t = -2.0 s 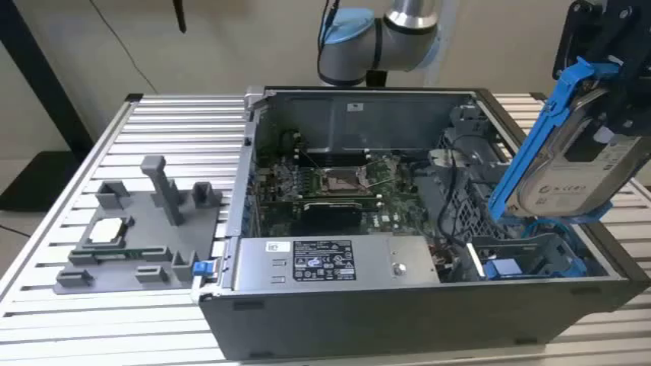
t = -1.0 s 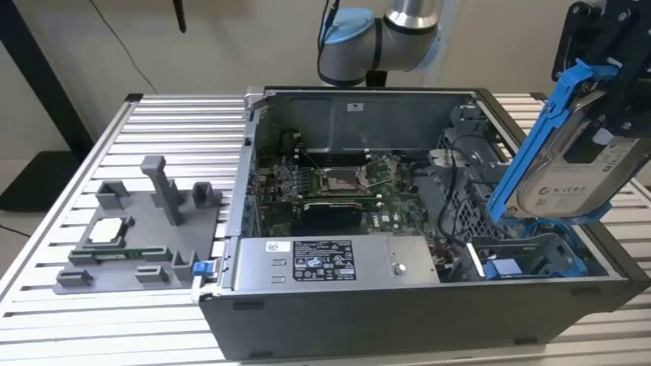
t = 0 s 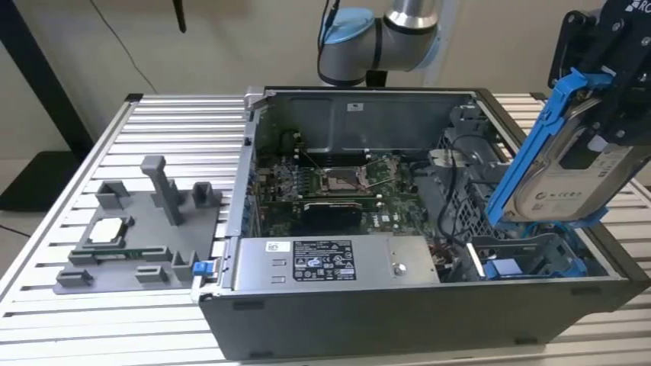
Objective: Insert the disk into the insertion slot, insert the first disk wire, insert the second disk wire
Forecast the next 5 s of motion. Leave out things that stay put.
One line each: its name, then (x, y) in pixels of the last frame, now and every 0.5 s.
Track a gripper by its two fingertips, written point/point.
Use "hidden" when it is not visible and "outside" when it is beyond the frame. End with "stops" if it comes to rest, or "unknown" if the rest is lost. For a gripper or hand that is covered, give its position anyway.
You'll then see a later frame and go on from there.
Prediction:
hard disk in blue caddy: (582, 156) (577, 164) (574, 171) (572, 176) (571, 180) (570, 184) (567, 187) (565, 192) (563, 196) (560, 199) (556, 198)
gripper: (563, 157)/(563, 157) (559, 164)/(559, 164) (556, 169)/(556, 169) (556, 174)/(556, 174) (556, 179)/(556, 179) (554, 183)/(554, 183) (552, 187)/(552, 187) (550, 192)/(550, 192) (549, 196)/(549, 196) stops

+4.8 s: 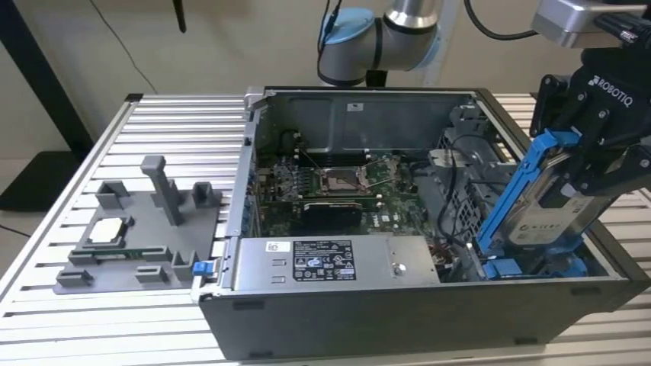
hard disk in blue caddy: (556, 197) (555, 199) (553, 201) (550, 204) (547, 209) (544, 214) (542, 218) (540, 221) (517, 251) (508, 263) (508, 263)
gripper: (546, 198)/(546, 198) (543, 197)/(543, 197) (541, 199)/(541, 199) (538, 204)/(538, 204) (534, 209)/(534, 209) (530, 215)/(530, 215) (526, 221)/(526, 221) (526, 222)/(526, 222) (512, 184)/(556, 247) (516, 178)/(561, 242) (518, 174)/(564, 238)

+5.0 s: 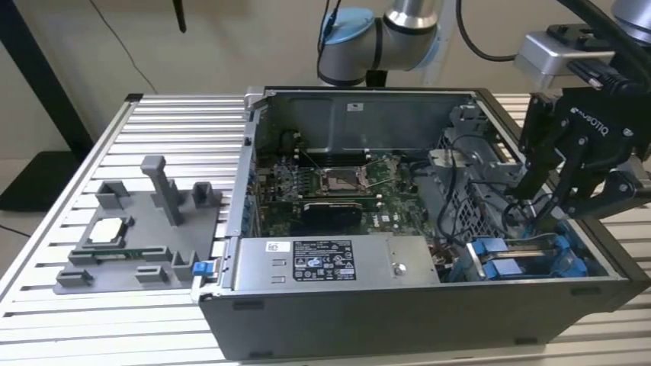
gripper: (518, 174)/(564, 238) (517, 168)/(563, 230) (513, 160)/(556, 218) (511, 158)/(553, 214) (510, 160)/(550, 216) (508, 161)/(545, 217) (507, 159)/(542, 214) (506, 156)/(538, 212) (515, 189)/(515, 189) stops

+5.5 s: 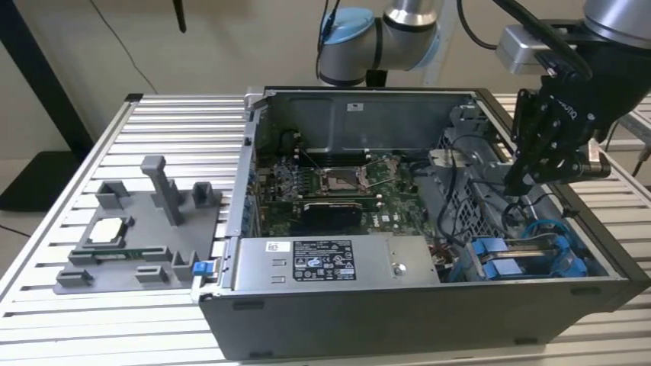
gripper: (515, 189)/(515, 189) (519, 195)/(519, 195) (520, 201)/(520, 201) (520, 205)/(520, 205) (521, 210)/(521, 210) (525, 214)/(525, 214) (529, 218)/(529, 218) (531, 225)/(531, 225) (538, 230)/(538, 230) (545, 231)/(545, 231) (545, 233)/(545, 233)

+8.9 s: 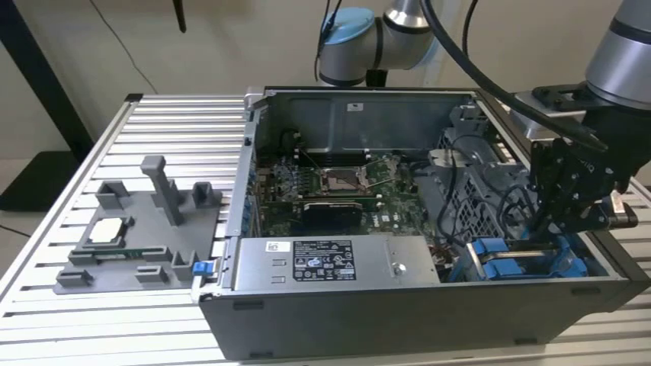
gripper: (542, 237)/(542, 237) (542, 237)/(542, 237) (542, 237)/(542, 237) (542, 236)/(542, 236) (541, 236)/(541, 236) (540, 238)/(540, 238) (538, 240)/(538, 240) (525, 206)/(565, 263) (529, 200)/(571, 257) (532, 195)/(575, 252) (532, 190)/(575, 247)

